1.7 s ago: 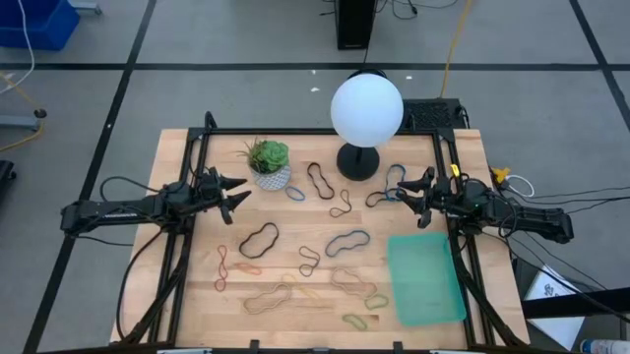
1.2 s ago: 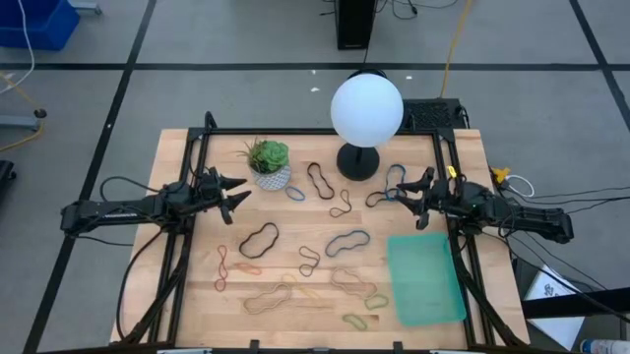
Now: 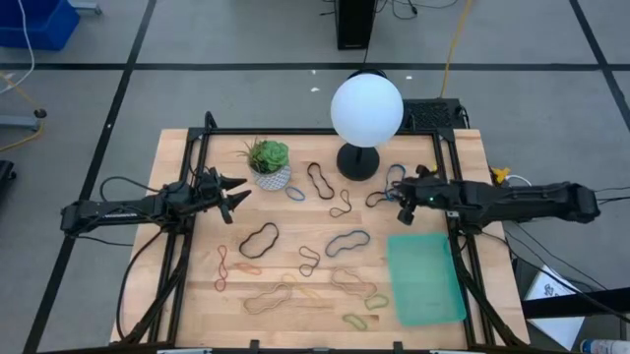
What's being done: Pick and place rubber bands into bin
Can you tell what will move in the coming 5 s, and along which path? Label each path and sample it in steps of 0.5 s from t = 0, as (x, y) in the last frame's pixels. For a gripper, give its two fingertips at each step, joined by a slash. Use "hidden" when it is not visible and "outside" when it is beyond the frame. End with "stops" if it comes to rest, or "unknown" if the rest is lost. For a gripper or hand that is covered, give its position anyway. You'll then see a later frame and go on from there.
blue rubber band: (395, 183) (395, 183) (395, 183) (395, 183) (393, 185) (390, 204) (387, 223) (402, 257) (405, 250) stops
robot's right gripper: (389, 195)/(392, 189) (389, 200)/(391, 195) (389, 200)/(391, 195) (389, 196)/(390, 195) (388, 191)/(388, 191) (385, 184)/(385, 184) (383, 214)/(383, 214) (404, 261)/(404, 261) (407, 256)/(407, 256) (407, 262)/(407, 262) (408, 265)/(408, 265)

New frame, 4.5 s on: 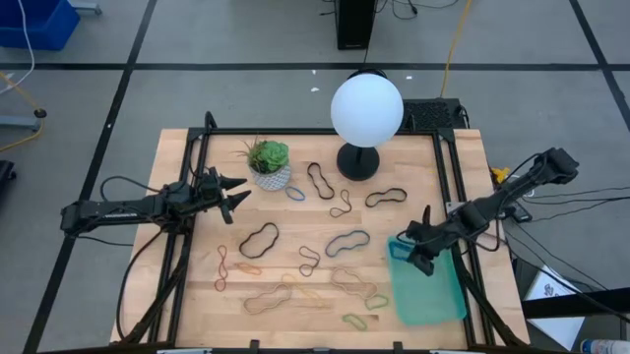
teal plastic bin: (425, 278) (425, 272) (425, 266) stops
robot's right gripper: (407, 262)/(407, 262) (408, 265)/(408, 265) (406, 263)/(406, 262) (400, 265)/(400, 265) (396, 266)/(395, 265) (386, 257)/(382, 248) (380, 229)/(379, 219) (374, 212)/(374, 202) (369, 208)/(370, 199) stops

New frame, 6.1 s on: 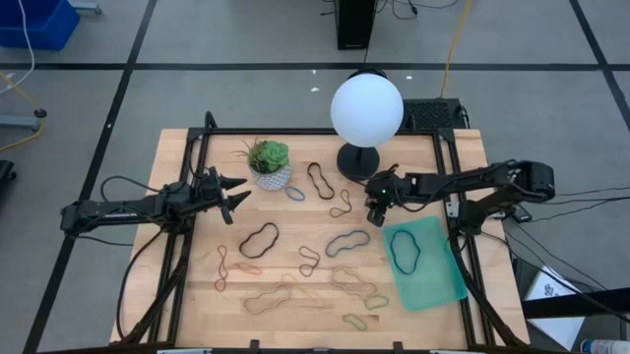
black rubber band: (384, 198) (379, 196) (375, 194) (375, 202) (394, 229) (401, 243) stops
robot's right gripper: (364, 204)/(367, 197) (365, 206)/(368, 201) (364, 194)/(364, 193) (370, 194)/(370, 194) (393, 229)/(393, 229) (404, 248)/(404, 248) (411, 252)/(411, 252) (403, 255)/(404, 255) (404, 262)/(404, 262) stops

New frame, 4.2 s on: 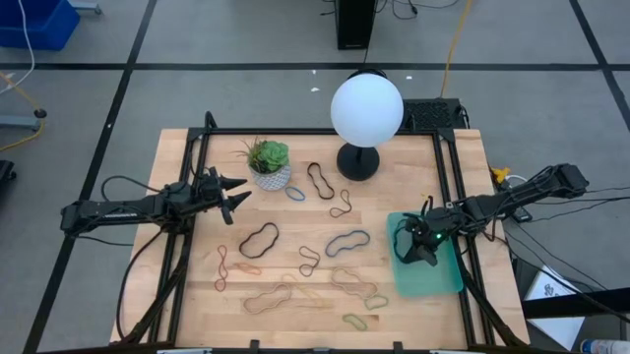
robot's left gripper: (248, 182)/(252, 193) (248, 182)/(252, 193) (248, 182)/(252, 193) (248, 182)/(252, 193) (248, 182)/(252, 194) (250, 187)/(250, 199) (277, 195)/(278, 210) (315, 210)/(314, 225) (330, 221)/(329, 236) (338, 236)/(337, 250) (335, 234)/(336, 247)
robot's right gripper: (404, 262)/(404, 262) (404, 263)/(403, 262) (401, 262)/(399, 258) (392, 246)/(390, 239) (395, 213)/(397, 205) (396, 209)/(398, 201) (396, 204)/(398, 197) (396, 204)/(398, 197) (394, 205)/(396, 198) (389, 207)/(391, 200) (389, 207)/(391, 200)

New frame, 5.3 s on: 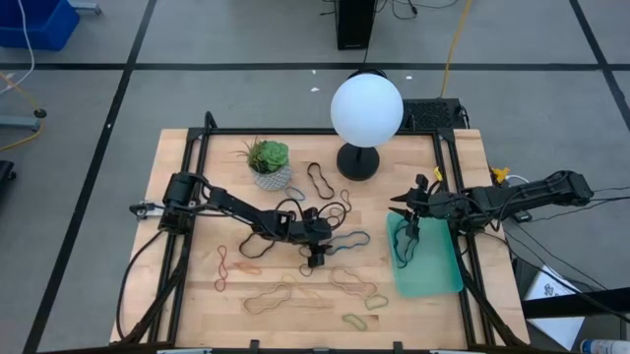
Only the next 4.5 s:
blue rubber band: (348, 243) (346, 242) (350, 241) (366, 227) (363, 231) (365, 232) (367, 231) (373, 227) (388, 228) (404, 231)
robot's left gripper: (330, 234)/(332, 247) (331, 241)/(331, 242) (343, 240)/(343, 240) (365, 228)/(365, 228) (365, 225)/(365, 226) (365, 225)/(365, 226) (364, 224)/(364, 226) (357, 216)/(358, 225) (352, 214)/(352, 228) (348, 213)/(348, 227)
robot's right gripper: (388, 207)/(390, 199) (387, 206)/(389, 199) (383, 206)/(385, 199) (376, 223)/(375, 215) (370, 228)/(370, 221) (368, 226)/(367, 223) (367, 224)/(367, 224) (372, 217)/(372, 217) (390, 210)/(390, 210) (415, 228)/(415, 228)

